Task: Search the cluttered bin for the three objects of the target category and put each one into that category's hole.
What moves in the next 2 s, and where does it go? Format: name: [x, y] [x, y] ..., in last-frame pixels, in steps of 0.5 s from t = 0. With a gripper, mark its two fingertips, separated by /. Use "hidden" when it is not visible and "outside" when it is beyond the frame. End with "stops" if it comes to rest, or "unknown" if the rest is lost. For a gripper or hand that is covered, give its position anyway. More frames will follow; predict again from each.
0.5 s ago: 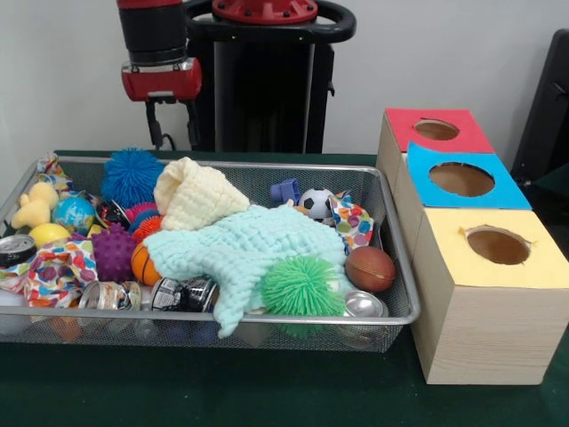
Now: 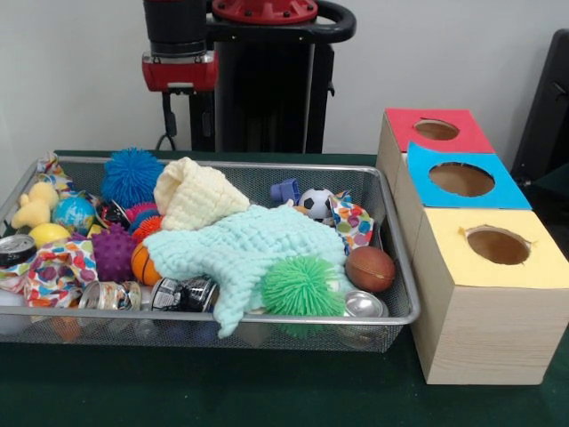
gripper: [203, 133]/[175, 134] [202, 125]/[175, 125] [193, 116]/[166, 115] [171, 106]/[143, 104] [177, 108]/[147, 106]

